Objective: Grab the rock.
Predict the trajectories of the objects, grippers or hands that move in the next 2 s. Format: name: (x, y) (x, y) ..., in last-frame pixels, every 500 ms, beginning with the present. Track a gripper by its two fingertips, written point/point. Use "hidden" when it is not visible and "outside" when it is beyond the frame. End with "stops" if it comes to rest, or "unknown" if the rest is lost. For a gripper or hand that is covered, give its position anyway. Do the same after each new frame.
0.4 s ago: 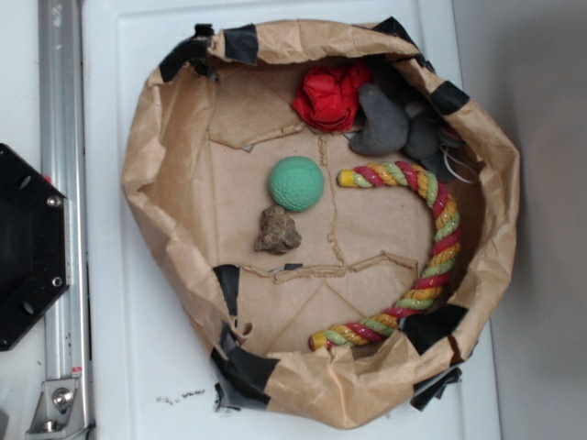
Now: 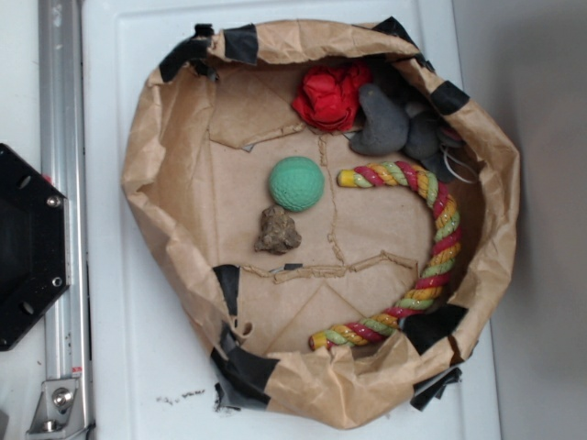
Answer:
robot's right gripper: outside (210, 141)/(229, 278) (289, 143)/(319, 234) (272, 139)/(312, 223) (268, 165)/(304, 237)

